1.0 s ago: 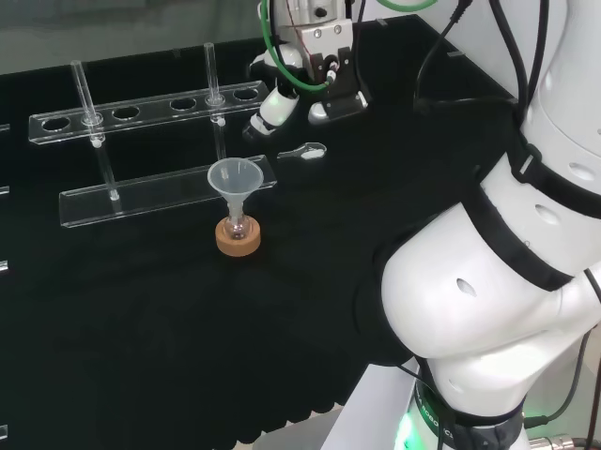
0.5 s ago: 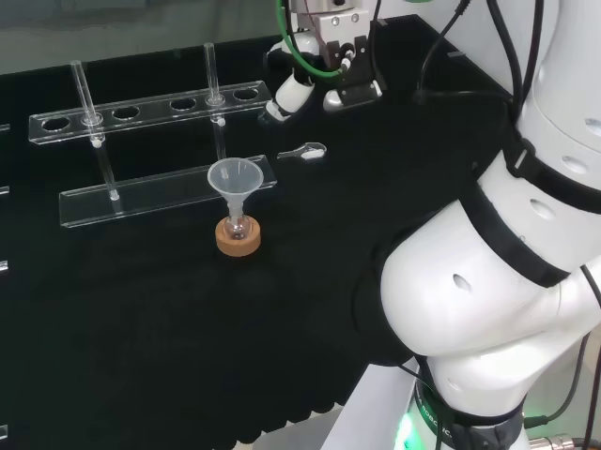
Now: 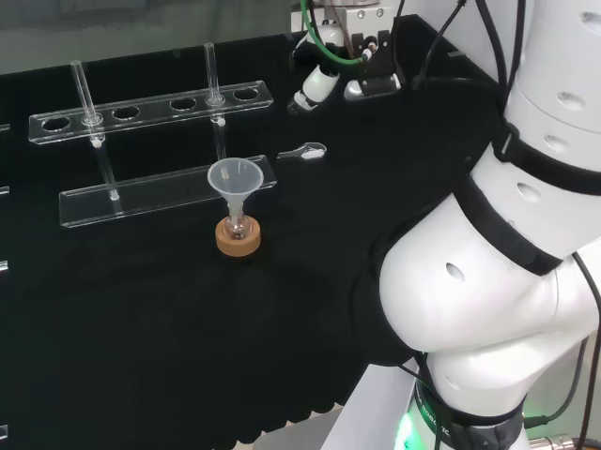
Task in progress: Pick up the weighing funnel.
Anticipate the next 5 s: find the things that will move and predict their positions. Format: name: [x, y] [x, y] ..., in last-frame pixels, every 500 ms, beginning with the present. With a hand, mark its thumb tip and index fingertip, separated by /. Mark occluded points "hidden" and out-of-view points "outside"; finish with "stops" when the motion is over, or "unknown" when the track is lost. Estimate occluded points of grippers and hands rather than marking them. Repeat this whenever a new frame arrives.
white and black robot hand: [293, 110]/[294, 62] [310, 103]/[309, 62] [310, 120]/[307, 79] [311, 137]/[306, 96] [309, 149]/[302, 109] [307, 155]/[298, 118] [306, 157]/[295, 121] [306, 158]/[296, 125] [308, 160]/[299, 127] [311, 163]/[304, 130] [310, 164]/[306, 132]

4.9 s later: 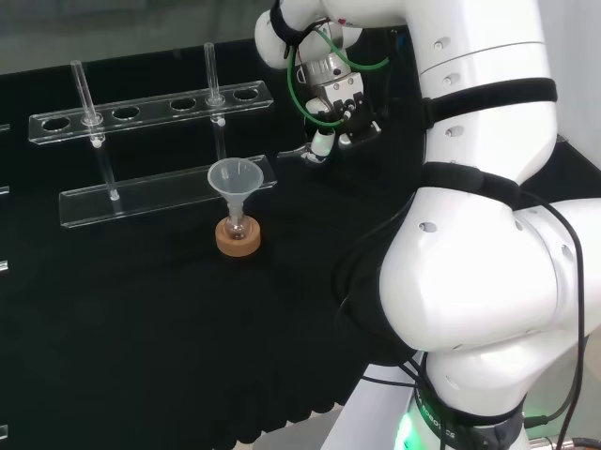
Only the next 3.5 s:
glass weighing funnel with white powder: [304, 152] [304, 152] [304, 152] [305, 151] [306, 150] [310, 141] [316, 129] [321, 118]
white and black robot hand: [311, 164]/[306, 132] [309, 164]/[304, 133] [308, 167]/[304, 139] [308, 164]/[306, 139] [309, 162]/[308, 140] [314, 152]/[313, 130] [320, 141]/[319, 118] [326, 130]/[325, 106]

